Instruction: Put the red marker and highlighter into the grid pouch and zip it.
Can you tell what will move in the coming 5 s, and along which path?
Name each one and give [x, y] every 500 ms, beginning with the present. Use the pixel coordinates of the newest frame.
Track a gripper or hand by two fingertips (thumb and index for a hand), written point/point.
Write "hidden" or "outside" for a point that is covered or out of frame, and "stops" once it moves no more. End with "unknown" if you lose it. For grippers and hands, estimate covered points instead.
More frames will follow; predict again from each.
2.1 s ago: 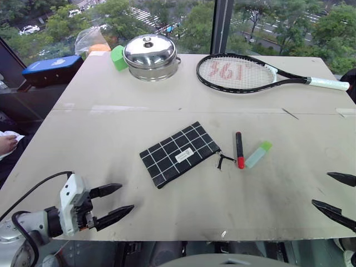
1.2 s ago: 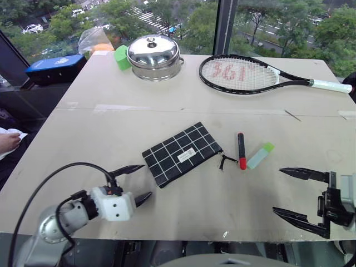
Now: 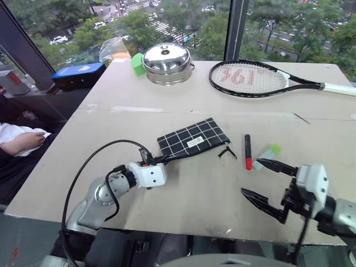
black grid pouch: [194, 139] [194, 136] [196, 135] [199, 133] [197, 134] [198, 134] [201, 132] [204, 130] [207, 129] [205, 129] [202, 128]
red-capped black marker: [248, 152] [243, 152] [239, 151] [235, 151] stops
green highlighter: [267, 157] [263, 156] [260, 156] [257, 156] [256, 155] [255, 156] [255, 156] [255, 156] hidden [256, 156] [256, 156]
left gripper: [176, 155]/[175, 159] [176, 152]/[176, 156] [177, 151]/[177, 154] [177, 149]/[179, 152] [177, 150]/[179, 153] [178, 149]/[179, 152] [181, 146]/[182, 149] [185, 144]/[186, 148] [186, 144]/[187, 147] [183, 143]/[184, 147] [182, 142]/[183, 146]
right gripper: [256, 160]/[241, 189] [247, 145]/[231, 163] [238, 138]/[225, 152] [228, 132]/[219, 140] [226, 133]/[220, 137] [226, 133]/[224, 135] [218, 133]/[216, 136] [205, 139]/[203, 143] [203, 142]/[200, 151] [222, 131]/[219, 135] [211, 123]/[209, 133]
human hand: [45, 133]/[44, 141] [30, 133]/[30, 141] [24, 136]/[24, 144] [17, 139]/[17, 147] [16, 140]/[16, 148] stops

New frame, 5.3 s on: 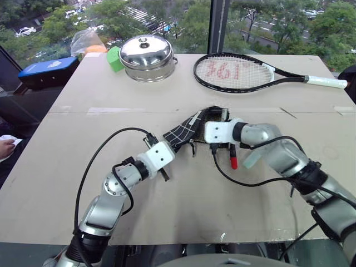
red-capped black marker: [233, 151] [230, 143] [226, 133] hidden [204, 128] [201, 127] [203, 128] hidden hidden hidden hidden
green highlighter: [256, 156] [256, 155] [256, 155] [258, 155] [261, 156] [259, 155] [252, 153] [233, 137] hidden [211, 127] [212, 126]
right gripper: [205, 118]/[203, 132] [213, 120]/[210, 132] [213, 120]/[211, 127] [207, 122]/[206, 125] [225, 120]/[222, 139] [252, 138]/[256, 162] [247, 146]/[250, 160] [228, 133]/[228, 142] [199, 127]/[198, 135] [220, 126]/[213, 142] [201, 147]/[191, 160]

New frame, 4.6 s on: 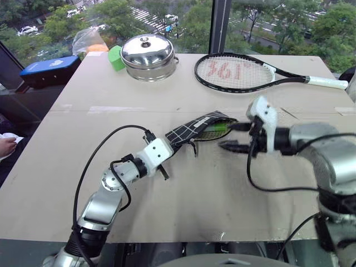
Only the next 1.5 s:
right gripper: [227, 126]/[218, 144] [199, 145]/[189, 157] [200, 139]/[195, 145] [210, 137]/[209, 140]

